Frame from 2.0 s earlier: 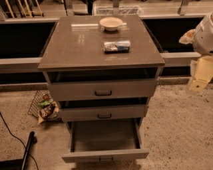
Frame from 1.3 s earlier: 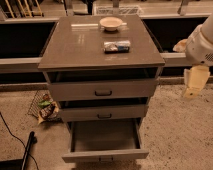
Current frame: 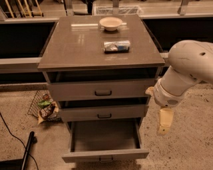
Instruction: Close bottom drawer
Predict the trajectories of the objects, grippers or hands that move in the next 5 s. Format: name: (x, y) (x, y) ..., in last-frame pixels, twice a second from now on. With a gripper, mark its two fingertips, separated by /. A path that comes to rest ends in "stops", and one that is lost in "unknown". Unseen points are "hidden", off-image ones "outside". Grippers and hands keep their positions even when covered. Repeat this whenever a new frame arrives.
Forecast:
robot gripper with cream fingers: (145, 92)/(160, 135) (140, 109)/(154, 149) (134, 124)/(147, 161) (130, 132)/(145, 166) (128, 134)/(143, 167) (125, 146)/(136, 168) (123, 158)/(129, 169) (125, 165)/(127, 168) (126, 166)/(128, 168) (128, 166)/(130, 169) (129, 165)/(130, 167)

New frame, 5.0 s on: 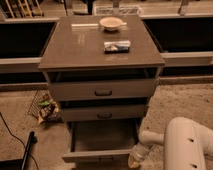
grey drawer with black handle: (105, 141) (105, 141) (105, 141) (105, 140) (105, 137) (105, 135) (105, 134) (105, 131) (104, 129) stops
robot gripper with cream fingers: (129, 165)/(130, 167) (130, 164)/(131, 166) (130, 163)/(131, 165) (129, 161)/(133, 168) (128, 153)/(137, 169) (128, 148)/(137, 168) (128, 149)/(131, 161) (128, 146)/(129, 151) (127, 144)/(129, 147) (127, 144)/(129, 147) (127, 140)/(131, 152)

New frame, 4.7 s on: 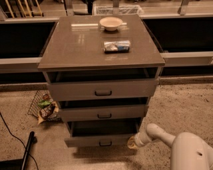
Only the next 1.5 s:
grey drawer with black handle: (104, 129) (104, 128) (104, 124) (104, 122)
robot gripper with cream fingers: (127, 144)/(129, 147) (127, 138)/(132, 154) (125, 132)/(132, 155) (124, 129)/(130, 153)

